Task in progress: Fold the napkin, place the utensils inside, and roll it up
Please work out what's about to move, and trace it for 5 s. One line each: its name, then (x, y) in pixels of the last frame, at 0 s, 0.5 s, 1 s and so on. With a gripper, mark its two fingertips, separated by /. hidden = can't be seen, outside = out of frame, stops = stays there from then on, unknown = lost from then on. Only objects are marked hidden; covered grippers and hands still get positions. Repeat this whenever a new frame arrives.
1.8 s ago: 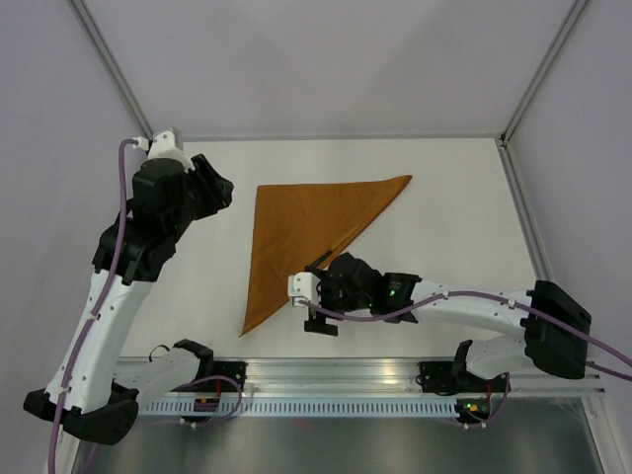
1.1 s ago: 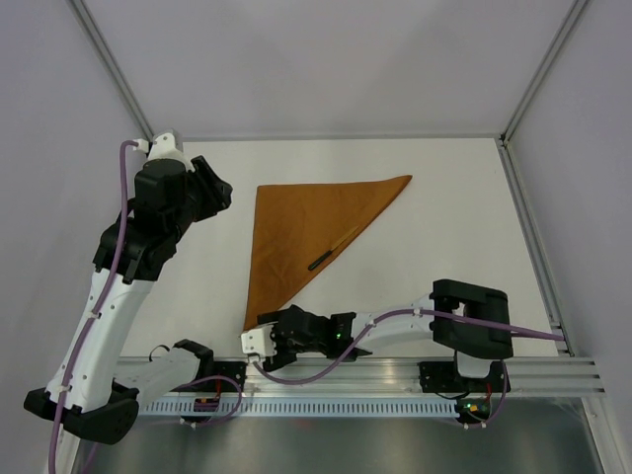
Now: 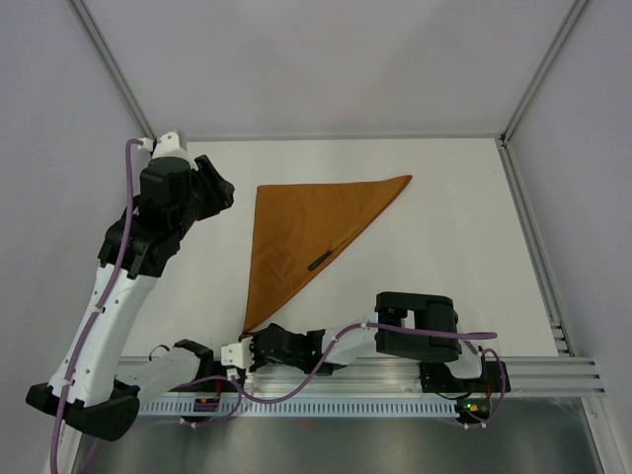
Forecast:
orange cloth napkin: (305, 230) (305, 230) (305, 230) (305, 230) (305, 230) (305, 230) (306, 228) (311, 223) (318, 217) stops
robot's left gripper: (215, 192)/(231, 186) (216, 193)/(233, 187) (218, 193)/(234, 187) (219, 193)/(236, 187) (223, 191)/(240, 186) (223, 192)/(240, 186) (227, 194)/(244, 188) (233, 190)/(249, 185) (245, 190)/(261, 185) (258, 198)/(273, 194) (263, 202)/(277, 198)
robot's right gripper: (245, 339)/(244, 334) (243, 338)/(243, 330) (249, 345)/(247, 328) (244, 335)/(243, 319) (245, 332)/(245, 324) (240, 318)/(240, 318) (254, 287)/(254, 287) (279, 241)/(279, 241) (333, 210)/(333, 210) (354, 208)/(354, 208) (358, 217)/(358, 217)

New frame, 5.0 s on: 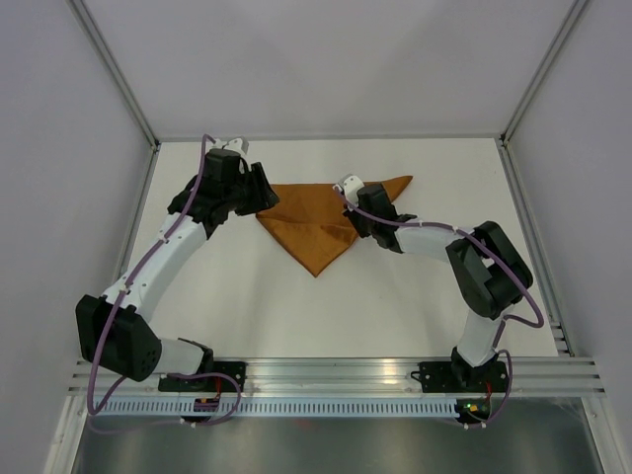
robot's left gripper: (263, 203)/(277, 199) (268, 203)/(282, 200) (285, 222)/(297, 220) (300, 225)/(313, 223) (290, 227)/(302, 223) (276, 230)/(286, 225) (270, 231)/(280, 225) (272, 226)/(281, 220) (274, 203)/(284, 197) stops
robot's right gripper: (358, 219)/(359, 219) (361, 208)/(374, 200) (386, 185)/(400, 184) (402, 184)/(414, 188) (402, 179)/(410, 183) (404, 181)/(409, 183) (406, 185)/(408, 186) (393, 168)/(394, 168) (389, 176)/(400, 177) (400, 184)/(411, 188) (412, 175)/(421, 180)

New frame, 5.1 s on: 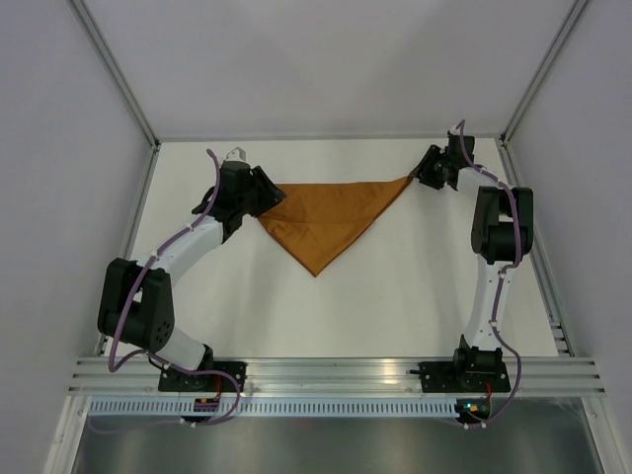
orange cloth napkin: (322, 214) (322, 214) (322, 214) (322, 214) (320, 215) (313, 219) stops
robot's left gripper: (273, 201)/(284, 194) (273, 201)/(284, 194) (273, 201)/(284, 194) (273, 201)/(284, 195) (272, 198)/(282, 192) (268, 191)/(278, 185) (268, 201)/(279, 195) (270, 204)/(280, 198) (272, 206)/(282, 200) (272, 207)/(283, 200) (294, 215)/(305, 212)
robot's right gripper: (411, 174)/(421, 180) (408, 174)/(417, 180) (405, 178)/(410, 181) (405, 181)/(405, 181) (370, 165)/(370, 165) (325, 213)/(325, 213) (311, 241)/(311, 241) (313, 247)/(314, 247) (312, 255)/(318, 250) (310, 254)/(317, 248) (352, 216)/(360, 213)

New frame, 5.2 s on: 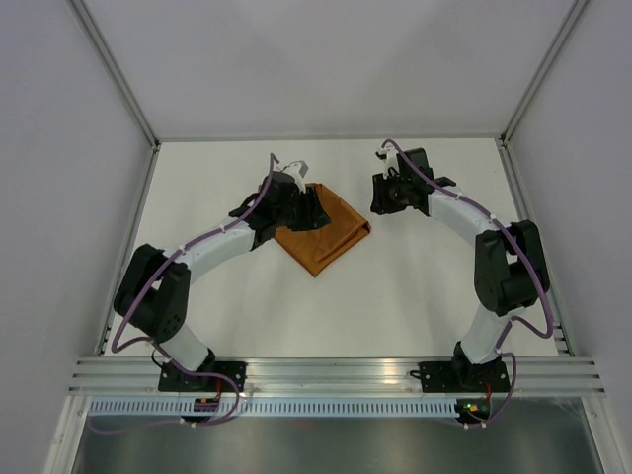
orange cloth napkin: (309, 220) (309, 220) (309, 220) (309, 220) (309, 220) (309, 220) (309, 220) (312, 219) (321, 215) stops
robot's left gripper: (318, 221)/(329, 220) (288, 226)/(301, 223) (273, 226)/(285, 222) (267, 220)/(279, 215) (257, 216)/(268, 210) (253, 210)/(265, 203) (254, 212)/(265, 205) (256, 215)/(267, 209) (261, 217)/(272, 211) stops
robot's right gripper: (372, 208)/(380, 206) (372, 214)/(379, 212) (351, 226)/(358, 222) (347, 234)/(356, 228) (325, 256)/(334, 244) (311, 264)/(319, 247) (318, 259)/(322, 251) (335, 199)/(335, 199) (404, 180)/(405, 180) (405, 188)/(423, 182) (399, 190)/(418, 184)

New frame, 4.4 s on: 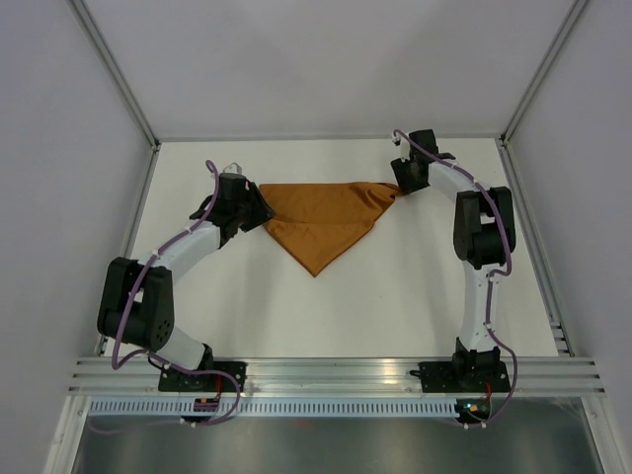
orange cloth napkin: (321, 215) (321, 215) (321, 215) (321, 215) (321, 215) (320, 215) (316, 218) (309, 225) (308, 226) (312, 222) (315, 220)
robot's left gripper: (263, 218)/(273, 213) (264, 219)/(275, 213) (266, 219)/(276, 214) (266, 220)/(276, 214) (266, 219)/(276, 213) (252, 199)/(262, 193) (211, 194)/(222, 187) (198, 204)/(209, 196) (203, 203)/(214, 195) (211, 198)/(222, 191) (215, 196)/(227, 189)
robot's right gripper: (405, 190)/(420, 184) (401, 188)/(420, 182) (377, 212)/(391, 208) (367, 224)/(379, 223) (367, 229)/(370, 229) (352, 213)/(352, 213) (285, 267)/(285, 266) (257, 310)/(257, 310) (277, 274)/(277, 274) (326, 231)/(326, 231) (346, 226)/(346, 226)

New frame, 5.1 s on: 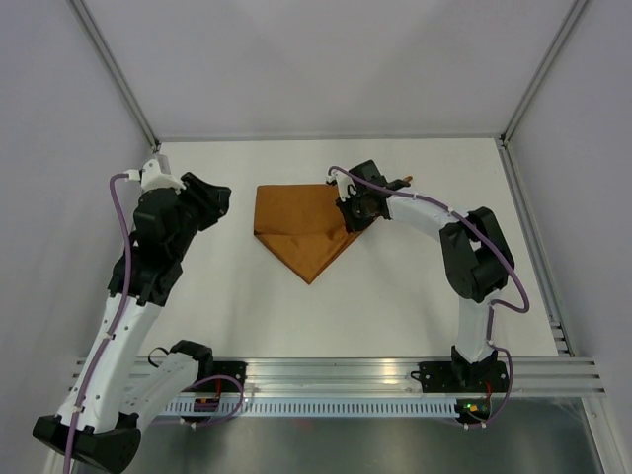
orange cloth napkin: (316, 219) (317, 218) (317, 218) (317, 218) (317, 218) (317, 218) (317, 218) (313, 219) (307, 223) (302, 226) (300, 226)
robot's left gripper: (216, 196)/(227, 189) (220, 197)/(231, 189) (221, 196)/(233, 189) (225, 197)/(236, 190) (225, 197)/(236, 190) (225, 198)/(236, 191) (225, 198)/(236, 191) (225, 198)/(236, 191) (226, 197)/(237, 190) (226, 198)/(237, 191) (228, 202)/(239, 195)
robot's right gripper: (348, 228)/(348, 228) (354, 231)/(356, 230) (353, 220)/(368, 213) (407, 186)/(421, 195) (405, 179)/(412, 187) (407, 179)/(408, 181) (401, 167)/(401, 167) (363, 170)/(363, 170) (329, 221)/(329, 221) (313, 239)/(313, 239) (306, 254)/(306, 254)

